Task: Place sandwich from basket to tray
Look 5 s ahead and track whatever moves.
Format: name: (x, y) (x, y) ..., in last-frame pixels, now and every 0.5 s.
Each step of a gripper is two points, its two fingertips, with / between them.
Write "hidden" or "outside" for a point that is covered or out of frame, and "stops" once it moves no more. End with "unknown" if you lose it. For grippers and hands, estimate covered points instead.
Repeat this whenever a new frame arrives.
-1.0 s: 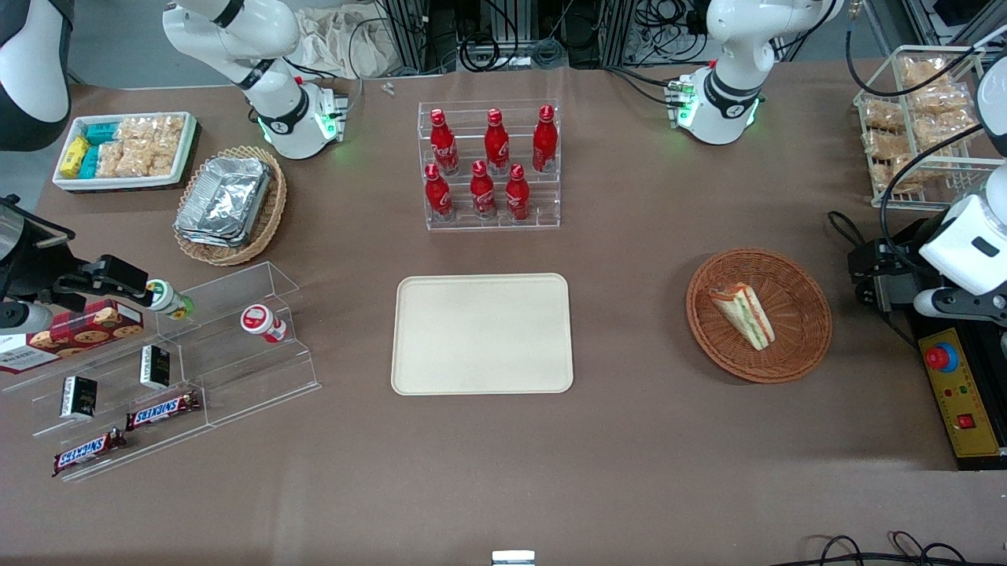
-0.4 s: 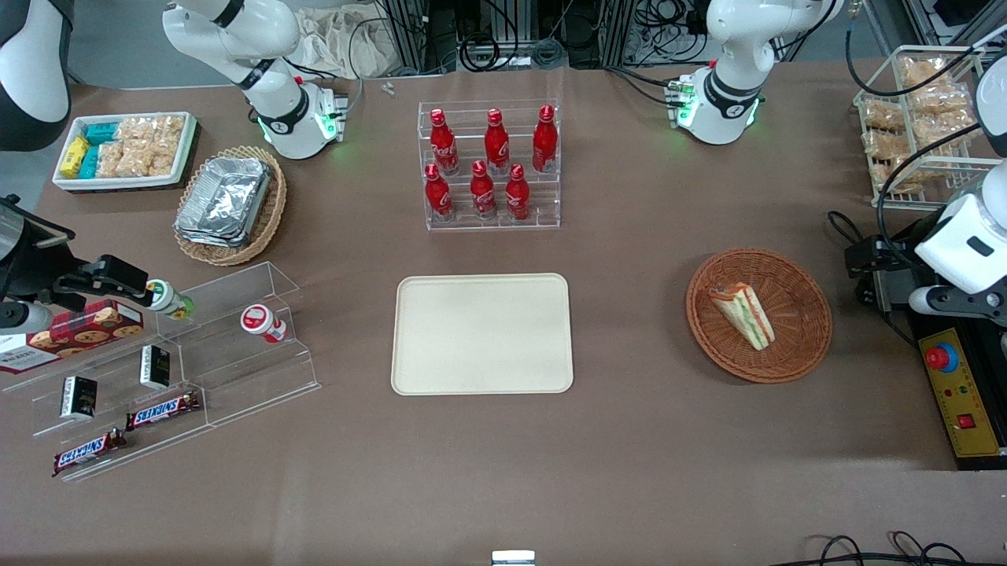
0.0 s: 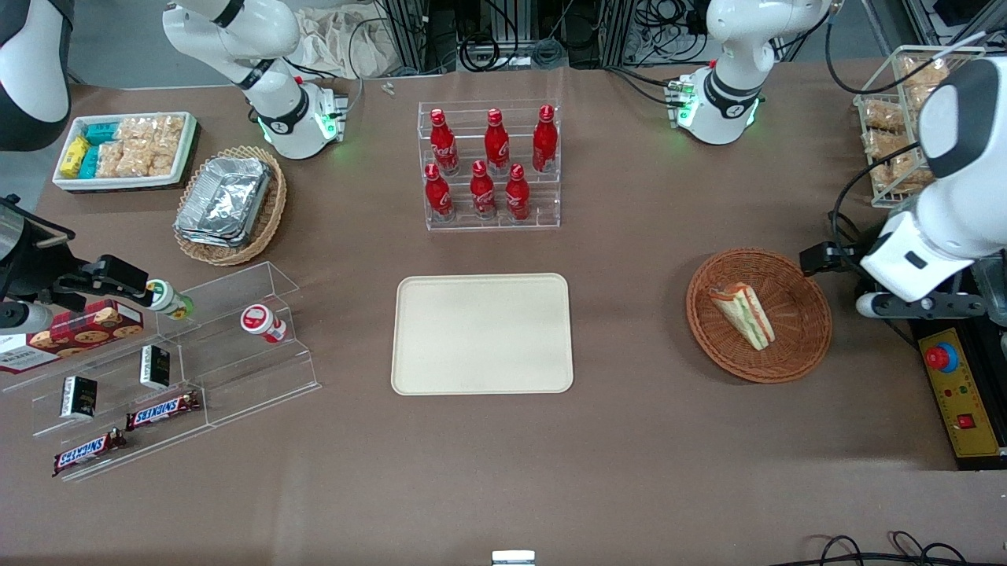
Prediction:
wrapped triangular sandwich: (744, 314) (744, 314) (744, 314) (744, 314) (745, 314) (748, 313) (763, 307) (730, 303) (642, 306) (570, 312) (555, 325)
gripper: (805, 272)/(865, 272) (766, 279)/(816, 270) (740, 299)/(780, 282) (726, 306)/(762, 289) (725, 309)/(760, 293) (739, 307)/(751, 302) (773, 292)/(778, 290) (751, 280)/(757, 279) (640, 274)/(646, 275) (564, 290)/(569, 291) (548, 308)/(553, 309)

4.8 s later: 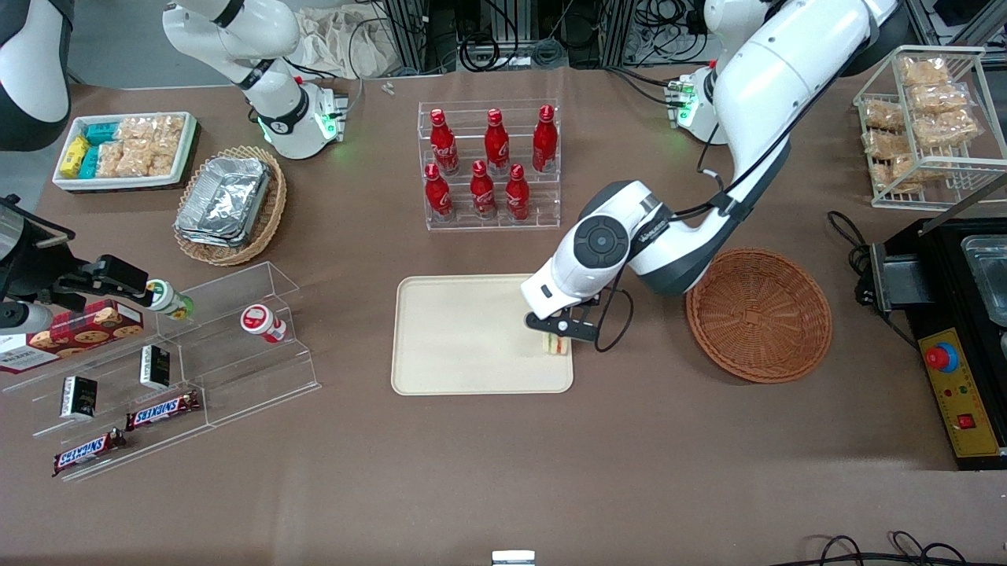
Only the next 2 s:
gripper: (552, 302)/(557, 303) (548, 315)/(554, 317) (537, 317)/(572, 319) (621, 289)/(674, 294) (767, 273)/(831, 278)

